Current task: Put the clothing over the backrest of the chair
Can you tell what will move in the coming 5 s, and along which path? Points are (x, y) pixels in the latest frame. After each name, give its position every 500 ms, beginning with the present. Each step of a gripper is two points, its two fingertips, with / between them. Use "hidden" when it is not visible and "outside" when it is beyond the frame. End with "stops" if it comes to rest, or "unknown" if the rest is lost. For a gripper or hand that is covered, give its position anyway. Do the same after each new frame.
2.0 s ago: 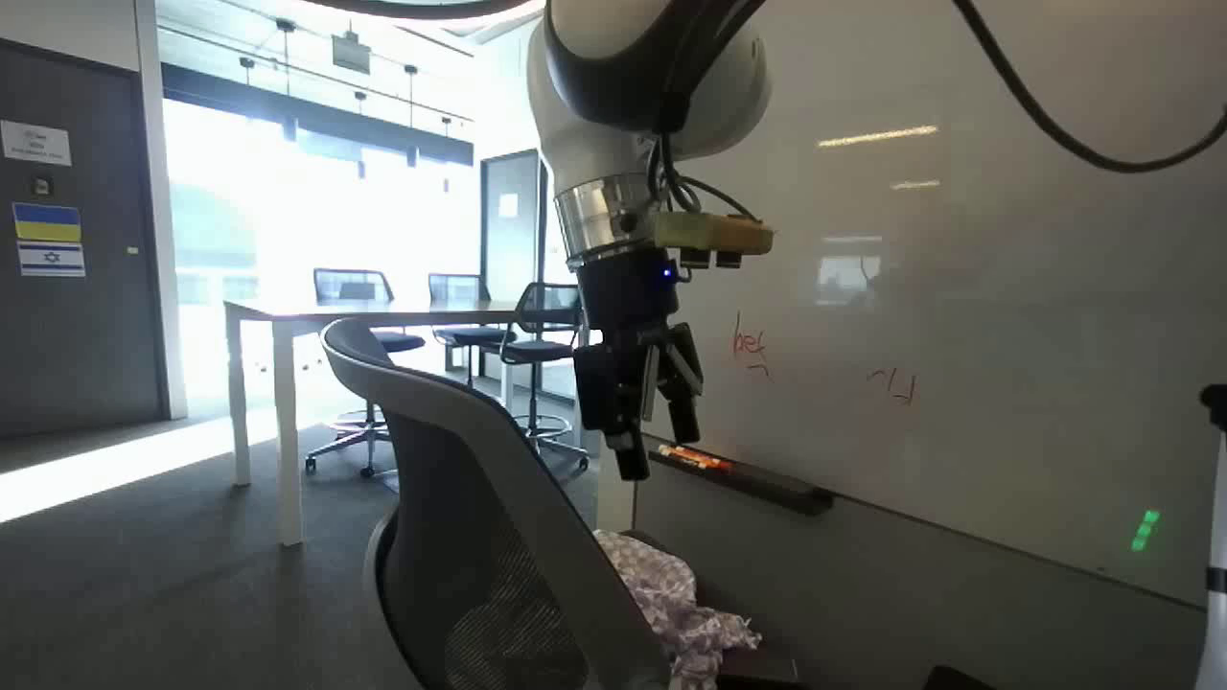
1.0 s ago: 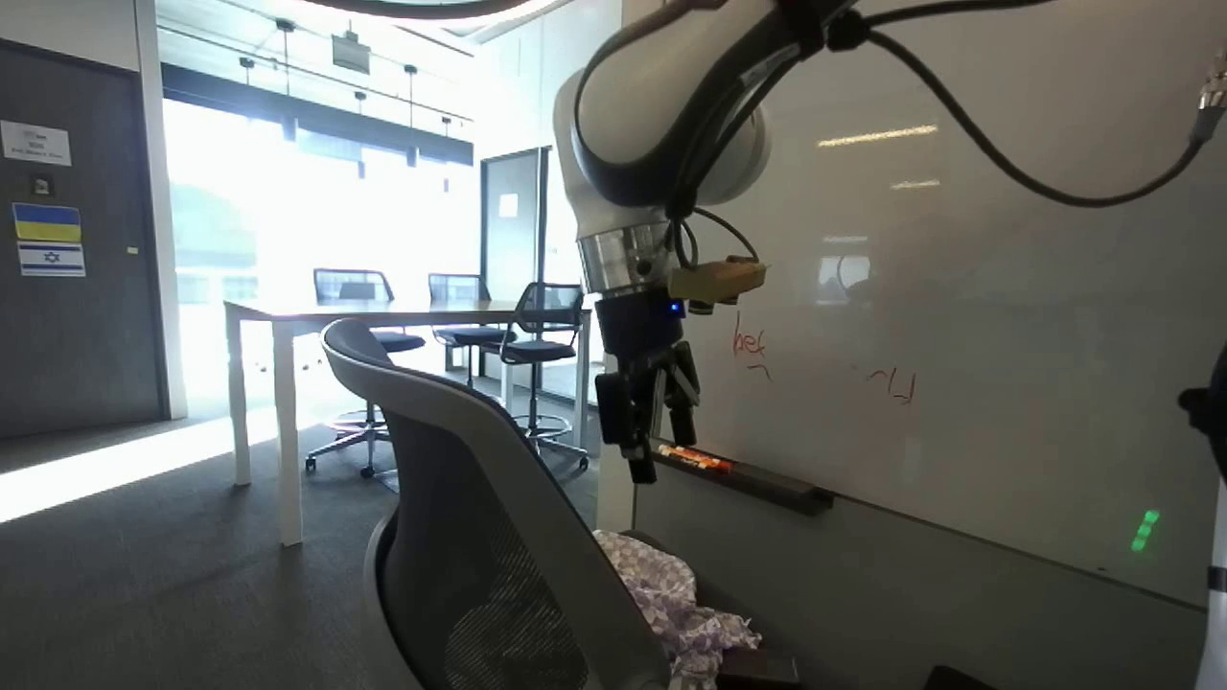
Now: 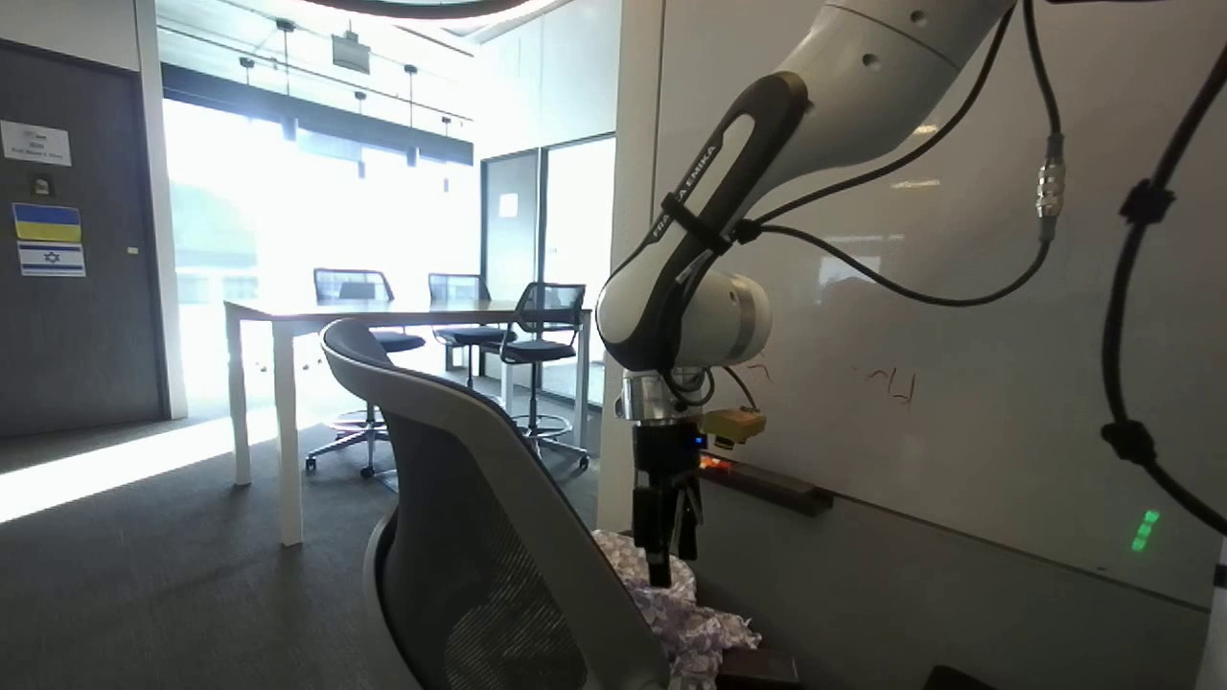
purple and white patterned cloth: (652, 613) (652, 613) (652, 613) (650, 613) (648, 613) (610, 595) (554, 502) (494, 447) (433, 400) (372, 352) (341, 373)
gripper: (688, 558)/(664, 584) (671, 595)/(655, 621) (655, 625)/(639, 654) (648, 649)/(641, 663) (639, 635)/(638, 636) (574, 526)/(573, 528) (529, 414)/(528, 416) (461, 317)/(458, 319) (396, 229)/(392, 231) (259, 264)/(253, 265) (145, 311)/(137, 312)

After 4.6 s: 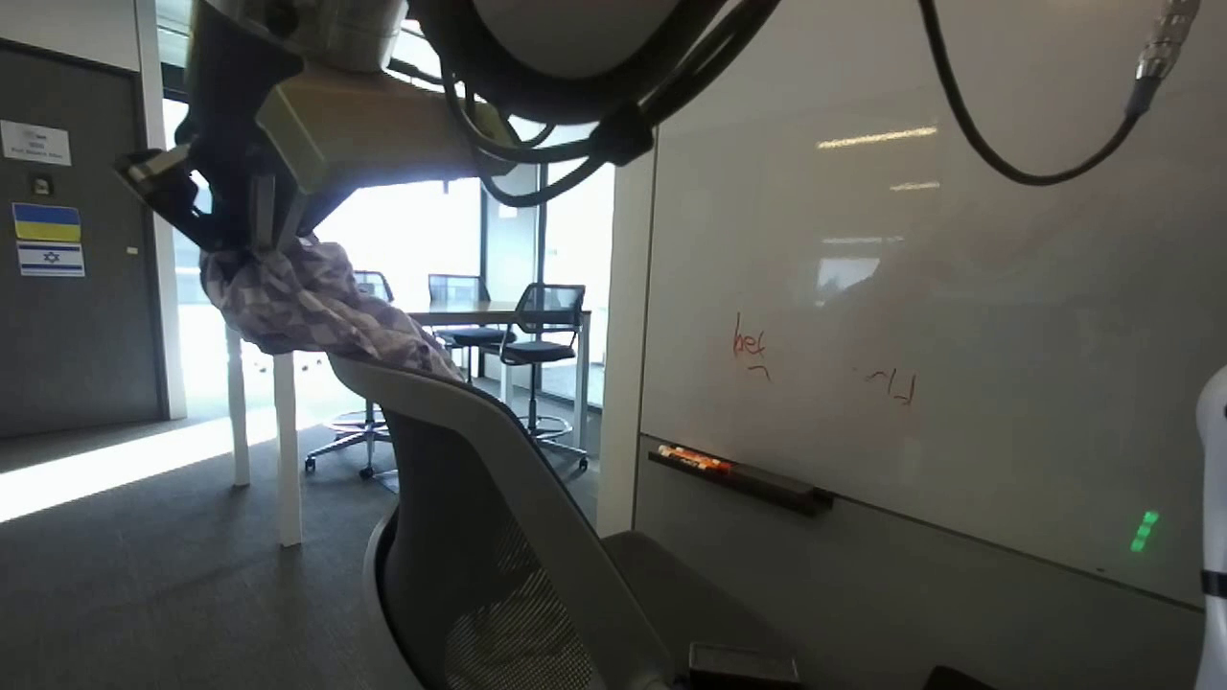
purple and white patterned cloth: (360, 349) (337, 379) (313, 409) (301, 431) (313, 435) (322, 437) stops
gripper: (238, 274)/(231, 275) (113, 324)/(104, 324) (162, 348)/(80, 351) (317, 305)/(178, 311) (455, 244)/(360, 235) (598, 331)/(528, 343) (680, 454)/(624, 479) (652, 548)/(604, 579) (612, 575)/(571, 607) (593, 617)/(551, 647) (582, 630)/(554, 650)

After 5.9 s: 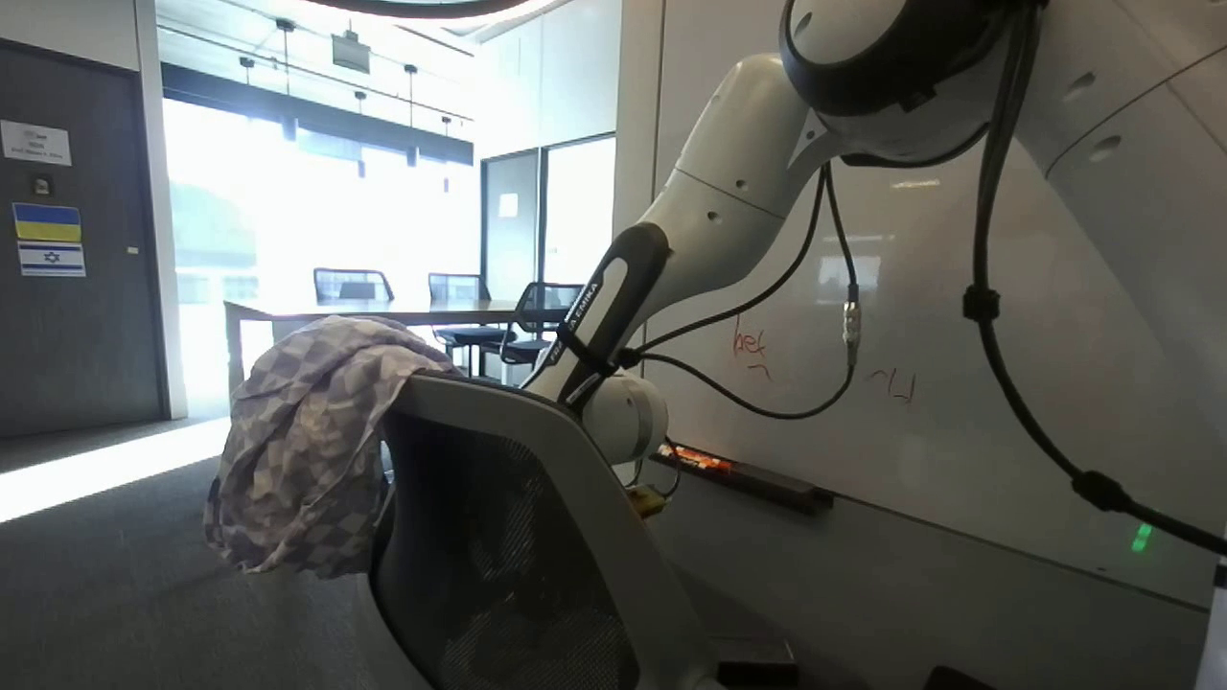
gripper: (561, 630)/(555, 633) (547, 550)/(540, 553) (571, 447)/(563, 450) (593, 369)/(585, 371) (636, 409)/(603, 420) (634, 506)/(581, 537) (598, 574)/(550, 610) (585, 585)/(542, 621) (571, 597)/(532, 629) (559, 610)/(542, 623) (553, 613)/(547, 617)

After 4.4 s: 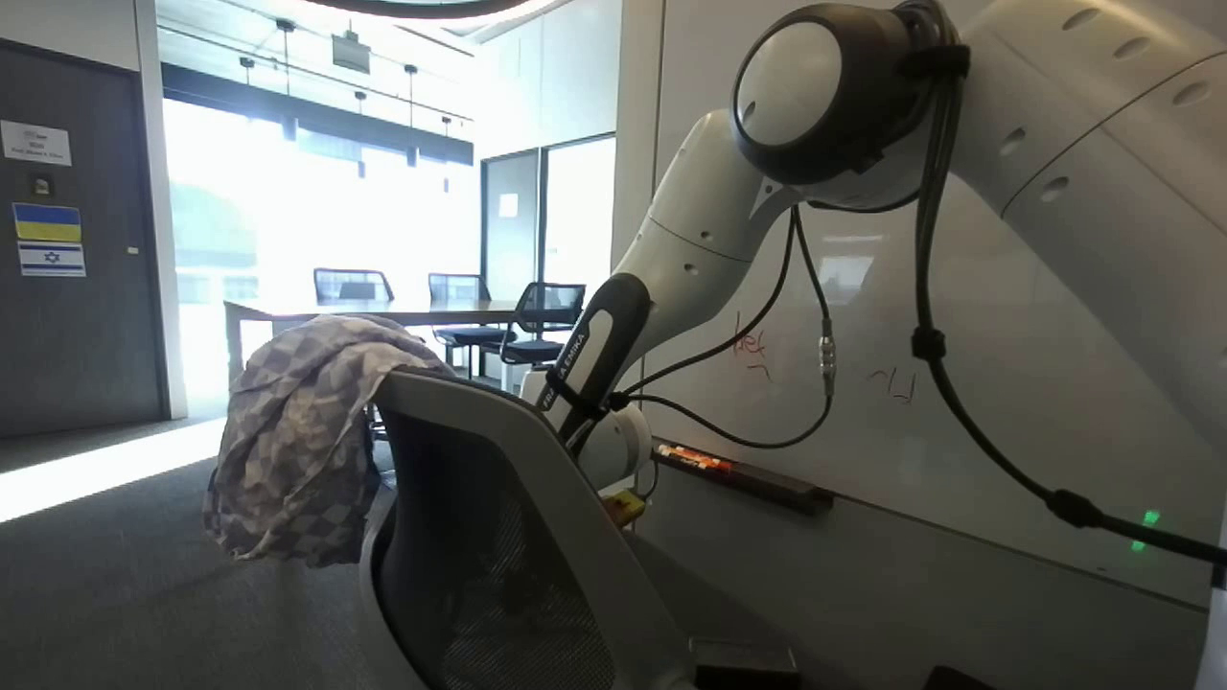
cream knitted scarf: (531, 644) (539, 625) (547, 606) (555, 582) (572, 490) (559, 383) (461, 307) (374, 401) (365, 473) (399, 496) (401, 499)
gripper: (560, 609)/(538, 625) (554, 613)/(548, 617) (565, 565)/(558, 569) (597, 459)/(590, 463) (609, 372)/(601, 376) (588, 244)/(577, 245) (493, 198)/(479, 197) (352, 349)/(335, 352) (310, 426)/(256, 443) (358, 331)/(239, 333) (484, 197)/(393, 150)

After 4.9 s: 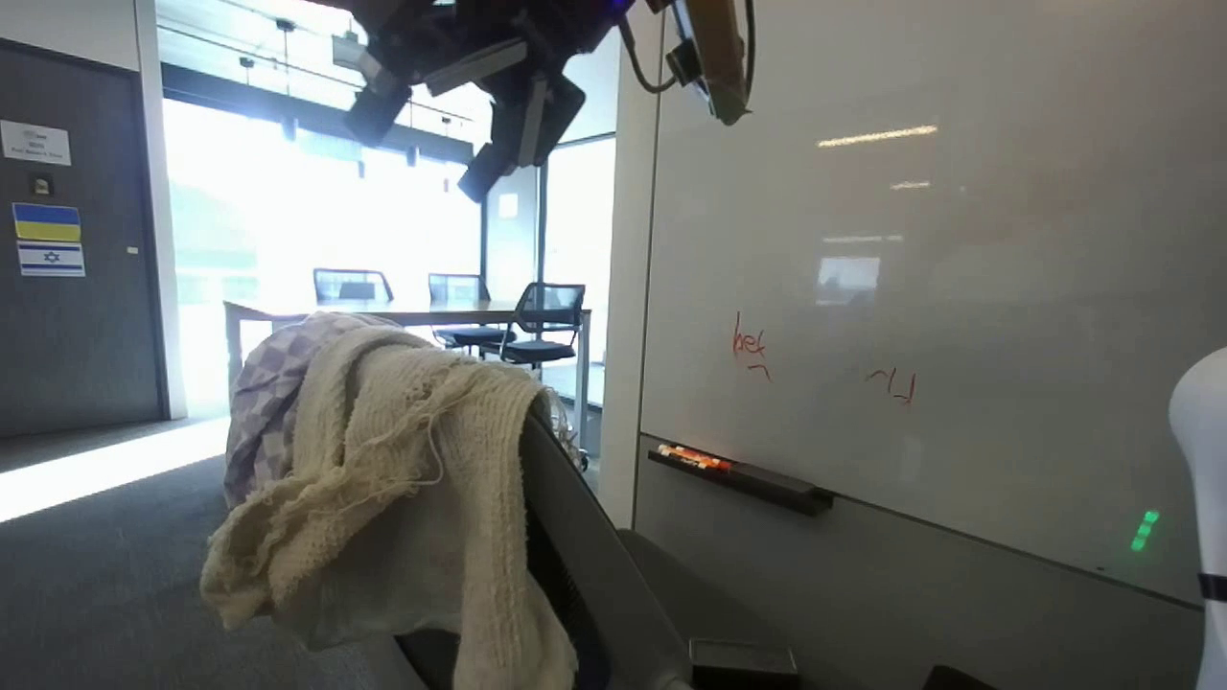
cream knitted scarf: (399, 496) (416, 514) (410, 517) (410, 517) (410, 517) (419, 521) (413, 519) (400, 514) stops
navy blue garment: (581, 675) (581, 675) (581, 675) (581, 675) (581, 675) (587, 677) (595, 675) (603, 645) (598, 556) (575, 441) (533, 318)
gripper: (462, 196)/(363, 147) (607, 300)/(542, 289) (691, 433)/(640, 455) (696, 559)/(656, 604) (677, 621)/(641, 672) (669, 668)/outside outside (625, 653)/(620, 660) (610, 493)/(604, 498) (595, 379)/(588, 384) (544, 273)/(533, 276)

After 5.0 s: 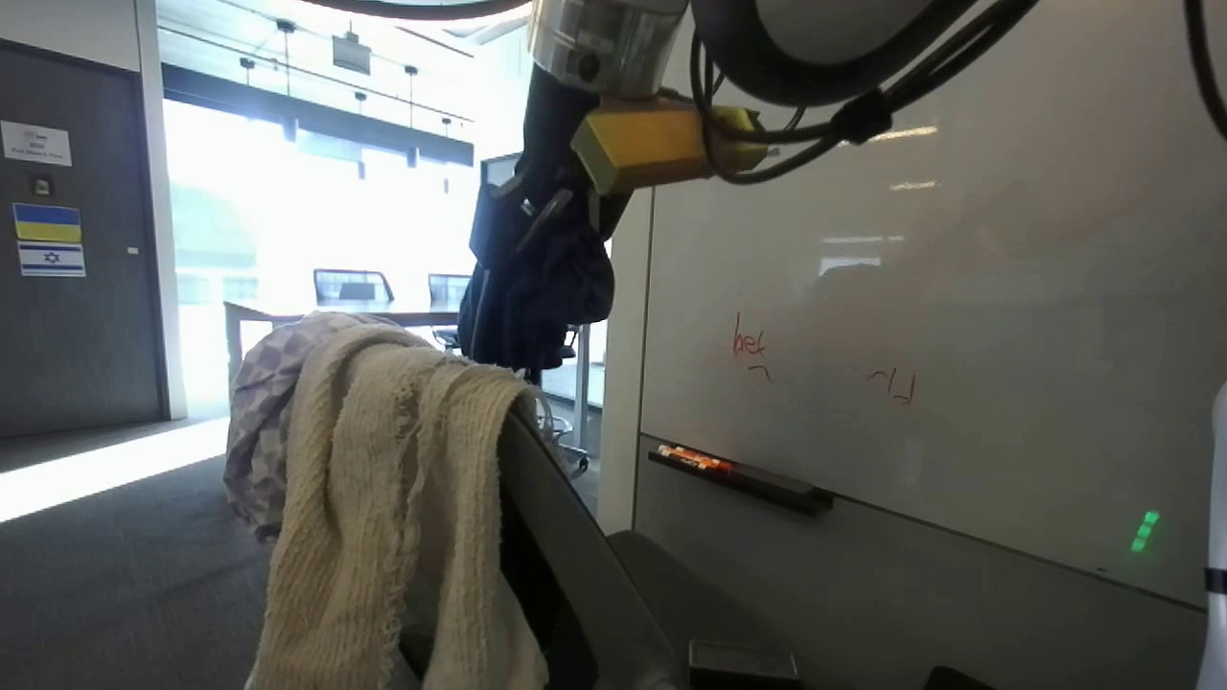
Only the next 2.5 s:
navy blue garment: (533, 318) (468, 286) (376, 310) (356, 343) (327, 370) (298, 397)
gripper: (544, 273)/(533, 276) (458, 233)/(442, 233) (284, 275)/(270, 274) (316, 331)/(253, 327) (292, 327)/(145, 312) (302, 226)/(147, 183)

